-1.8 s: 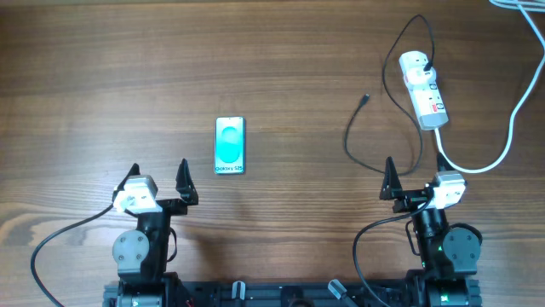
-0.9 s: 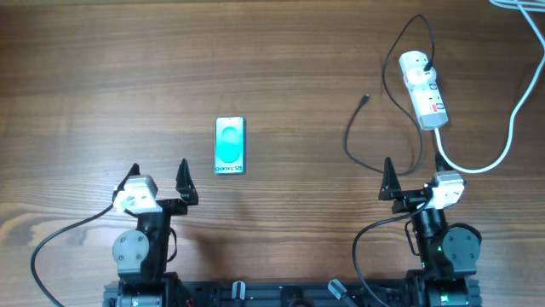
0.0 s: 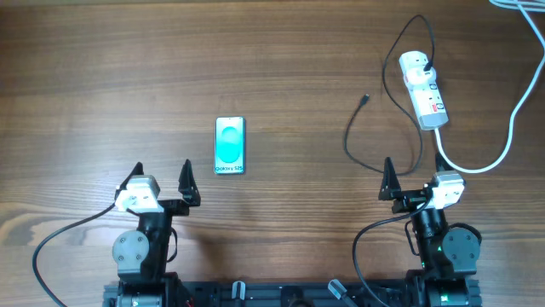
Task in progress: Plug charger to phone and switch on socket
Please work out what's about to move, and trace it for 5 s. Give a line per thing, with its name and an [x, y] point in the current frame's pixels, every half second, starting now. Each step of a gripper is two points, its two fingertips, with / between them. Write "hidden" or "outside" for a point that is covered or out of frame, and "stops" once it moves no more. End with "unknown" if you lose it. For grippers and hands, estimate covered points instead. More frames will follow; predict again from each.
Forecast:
phone with turquoise screen: [229, 146] [229, 146] [229, 146] [229, 146] [229, 146] [229, 146] hidden [229, 145] [235, 149] [264, 166] [270, 167]
robot's left gripper: [141, 164]/[185, 161] [148, 166]/[191, 164] [133, 149]/[181, 147] [149, 139]/[195, 137] [183, 147]/[220, 142] [217, 162]/[257, 159] [219, 151]/[259, 151] [211, 148]/[247, 146] [222, 145]/[243, 144] [256, 166]/[275, 160] [264, 177]/[279, 161]

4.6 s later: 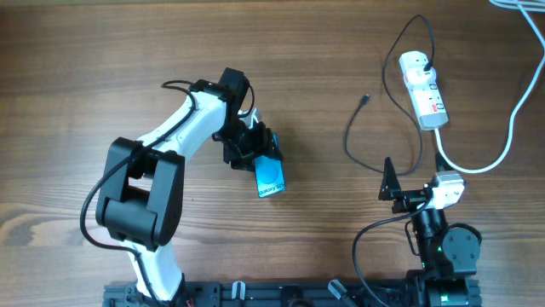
phone with turquoise screen: [267, 165] [271, 168] [275, 170] [283, 172] [291, 172] [291, 170] [292, 170] [299, 170] [307, 171] [290, 159] [286, 149]
robot's left gripper: [259, 167]/[278, 159] [266, 180]/[281, 164] [268, 180]/[282, 163] [274, 173]/[287, 155] [284, 178]/[297, 161] [284, 175]/[298, 159] [286, 174]/[299, 157] [295, 177]/[308, 162] [300, 175]/[313, 161] [282, 159]/[300, 150] [270, 156]/[286, 142]

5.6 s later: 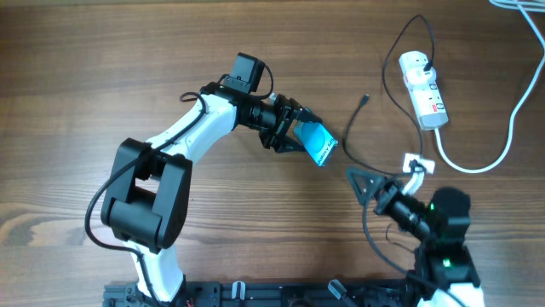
phone with turquoise screen: [313, 139] [316, 140] [316, 142] [308, 143] [298, 146] [282, 157] [282, 160] [283, 159] [279, 156] [264, 157] [251, 156]
robot's left gripper: [308, 144]/[319, 124] [310, 147]/[321, 126] [313, 149]/[325, 129] [309, 154]/[330, 119] [188, 143]/[213, 108] [193, 173]/[218, 138] [263, 176]/[285, 143] [281, 163]/[288, 147] [285, 152]/[285, 152] [233, 149]/[233, 149] [255, 156]/[256, 156]
robot's right gripper: [347, 169]/[365, 174] [299, 148]/[325, 141] [313, 142]/[320, 141] [304, 143]/[305, 143] [296, 151]/[296, 152] [287, 157]/[287, 158] [288, 161]/[288, 163] [289, 159]/[288, 161] [290, 155]/[289, 163] [291, 156]/[300, 189] [328, 127]/[363, 147]

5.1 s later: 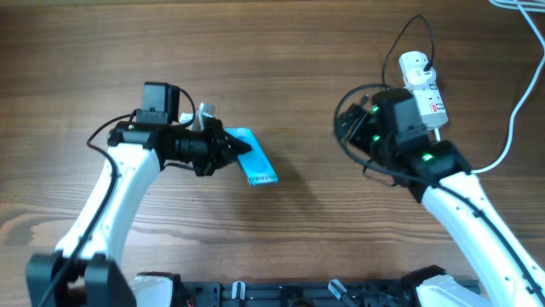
phone with turquoise screen: [250, 156] [256, 154] [256, 155] [256, 155] [260, 137] [263, 117] [249, 95] [254, 97] [258, 100] stops
black charger cable plug: [364, 100] hidden hidden hidden hidden [294, 163] [274, 156] [266, 150] stops
robot's left gripper: [249, 151]/[250, 151] [255, 149]/[255, 149] [255, 149]/[255, 149] [255, 150]/[255, 150] [255, 150]/[255, 150] [264, 115]/[264, 115] [243, 82]/[243, 82] [258, 91]/[258, 91] [260, 94]/[260, 94] stops
robot's right gripper: [343, 118]/[378, 140] [352, 103]/[376, 117] [339, 113]/[340, 113] [306, 131]/[324, 130] [319, 136]/[320, 136] [301, 162]/[302, 162] [273, 168]/[273, 167] [268, 164]/[268, 164] [267, 162]/[267, 162] stops

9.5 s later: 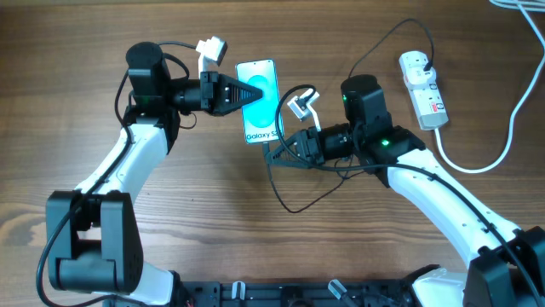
phone with turquoise screen: [260, 101] [261, 98] [261, 96] [261, 102] [261, 106] [271, 118] [282, 132] [293, 145] stops
black charger cable plug: [266, 148] [268, 145] [270, 143] [271, 148] [272, 153] [279, 161] [289, 171] [298, 181] stops
robot's left gripper: [261, 95]/[261, 95] [265, 95]/[265, 95] [263, 90]/[263, 90] [264, 95]/[264, 95] [264, 99]/[264, 99] [268, 113]/[268, 113] [258, 119]/[258, 119] [299, 141]/[299, 141] [288, 144]/[302, 136] [255, 142]/[273, 126] [122, 189]/[169, 172]
robot's right gripper: [268, 159]/[268, 159] [268, 162]/[270, 162] [268, 162]/[268, 162] [267, 164]/[267, 164] [267, 169]/[267, 169] [270, 172]/[271, 172] [291, 149]/[294, 147] [337, 155]/[353, 155] [363, 165]/[393, 167] [366, 127]/[391, 142] [440, 84]/[440, 85]

